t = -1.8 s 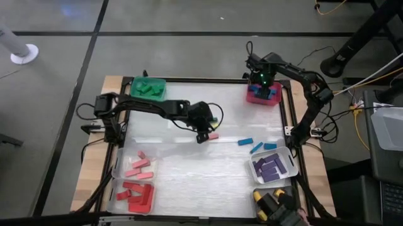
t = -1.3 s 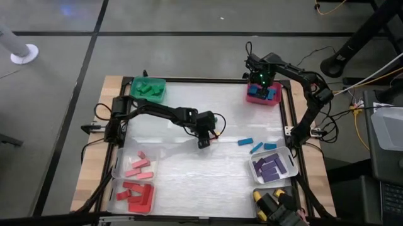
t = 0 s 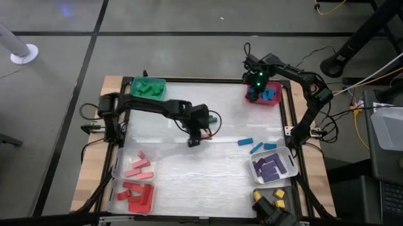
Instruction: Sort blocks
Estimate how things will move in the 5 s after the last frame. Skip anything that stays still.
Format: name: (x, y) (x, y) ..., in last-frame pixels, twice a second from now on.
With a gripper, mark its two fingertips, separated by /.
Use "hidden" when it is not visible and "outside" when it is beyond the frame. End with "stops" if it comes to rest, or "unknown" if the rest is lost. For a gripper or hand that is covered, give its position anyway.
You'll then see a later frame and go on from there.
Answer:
pink rectangular block: (205, 134) (171, 152) (144, 166) (142, 165) stops
green rectangular block: (209, 121) (209, 121) (209, 121) (209, 121) (200, 118) (181, 108) (169, 103) (164, 106) (161, 100) (158, 95) (156, 94)
robot's left gripper: (202, 136)/(202, 139) (154, 154)/(152, 157) (133, 159)/(132, 163) (131, 157)/(130, 162) (135, 157)/(134, 163) (146, 141)/(148, 146) (152, 113)/(156, 116) (154, 101)/(157, 105) (149, 90)/(150, 94) (161, 89)/(163, 94) (161, 90)/(162, 92)
robot's right gripper: (251, 103)/(255, 97) (230, 113)/(231, 104) (216, 127)/(215, 116) (216, 127)/(215, 118) (211, 122)/(211, 120) (177, 107)/(178, 105) (172, 106)/(173, 103) (166, 112)/(166, 110) (157, 97)/(157, 94) stops

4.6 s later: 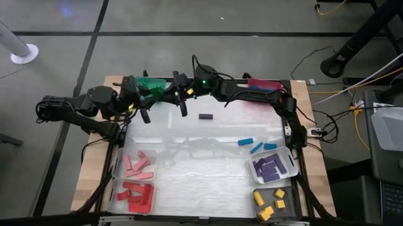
green rectangular block: (157, 94) (156, 94) (145, 77) hidden hidden hidden hidden hidden hidden hidden hidden
purple rectangular block: (206, 116) (206, 116) (206, 116) (206, 116) (206, 116) (206, 116) hidden (207, 118) (207, 130) hidden hidden
robot's left gripper: (161, 89)/(163, 94) (161, 89)/(162, 91) (148, 77)/(150, 78) (149, 84)/(150, 84) (154, 78)/(156, 79) (158, 80)/(163, 82) (163, 82)/(168, 83) (165, 84)/(170, 86) (169, 88)/(173, 91) stops
robot's right gripper: (157, 97)/(157, 94) (158, 100)/(157, 97) (177, 110)/(178, 102) (198, 118)/(199, 110) (201, 119)/(202, 111) (205, 120)/(205, 112) (206, 118)/(207, 111) (208, 119)/(209, 117) (208, 136)/(209, 134) (217, 142)/(217, 138) (263, 153)/(264, 149)

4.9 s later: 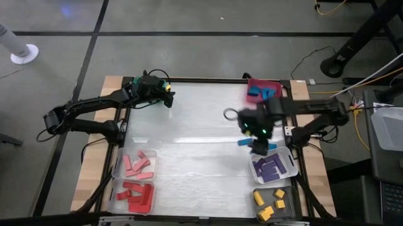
blue rectangular block: (246, 141) (246, 141) (246, 141) (246, 141) (246, 141) (246, 141) (246, 140) (241, 137) (235, 135) hidden hidden
robot's left gripper: (171, 90)/(175, 93) (171, 90)/(175, 93) (171, 90)/(175, 93) (180, 92)/(183, 96) (161, 104)/(162, 109) (153, 112)/(153, 117) (154, 115)/(153, 121) (154, 118)/(154, 124) (158, 118)/(157, 124) (159, 118)/(158, 124) (156, 119)/(154, 126)
robot's right gripper: (256, 149)/(257, 145) (279, 162)/(279, 158) (282, 166)/(284, 157) (261, 160)/(264, 152) (241, 141)/(243, 132) (241, 146)/(240, 137) (245, 143)/(244, 135) (243, 140)/(243, 137) (227, 128)/(227, 125) (233, 100)/(234, 96) (248, 85)/(250, 82)

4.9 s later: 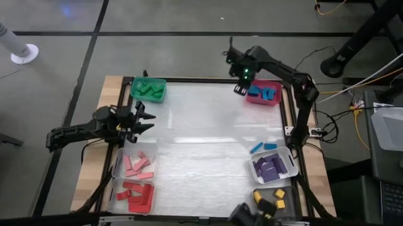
robot's left gripper: (156, 118)/(155, 125) (155, 121)/(154, 128) (155, 126)/(152, 133) (155, 128)/(153, 134) (156, 128)/(153, 134) (156, 128)/(153, 134) (156, 128)/(154, 135) (156, 128)/(154, 135) (156, 128)/(154, 135) (158, 131)/(156, 137) (158, 131)/(156, 137)
robot's right gripper: (243, 87)/(245, 84) (255, 80)/(258, 76) (249, 88)/(254, 83) (237, 110)/(239, 104) (260, 140)/(259, 133) (263, 147)/(261, 140) (261, 147)/(258, 141) (258, 148)/(257, 146) (243, 131)/(243, 128) (254, 97)/(254, 95) (263, 92)/(265, 87)

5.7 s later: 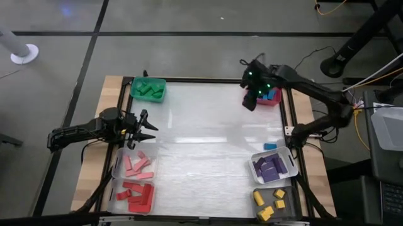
short blue block: (270, 146) (270, 146) (270, 146) (270, 146) (270, 146) (270, 146) (270, 146) (261, 147) (247, 139) (241, 132) (241, 132)
robot's right gripper: (244, 103)/(248, 97) (240, 115)/(242, 106) (251, 134)/(252, 126) (260, 135)/(260, 127) (259, 128)/(261, 123) (259, 133)/(265, 137) (261, 143)/(269, 145) (261, 148)/(269, 149) (239, 135)/(247, 137) (226, 123)/(231, 125) (224, 128)/(228, 123)

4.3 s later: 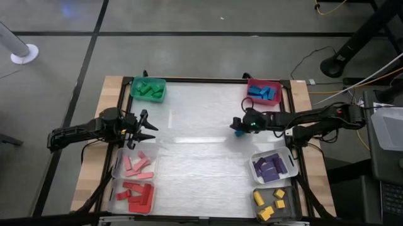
short blue block: (241, 132) (241, 132) (241, 132) (241, 132) (241, 132) hidden (247, 100) hidden hidden hidden hidden
robot's right gripper: (231, 127)/(237, 128) (224, 123)/(229, 122) (236, 132)/(236, 123) (243, 137)/(241, 129) (242, 137)/(240, 129) (235, 119)/(236, 117) (255, 95)/(256, 93) (255, 99)/(255, 98) (246, 108)/(248, 106) (248, 107)/(254, 104) (246, 107)/(252, 105)

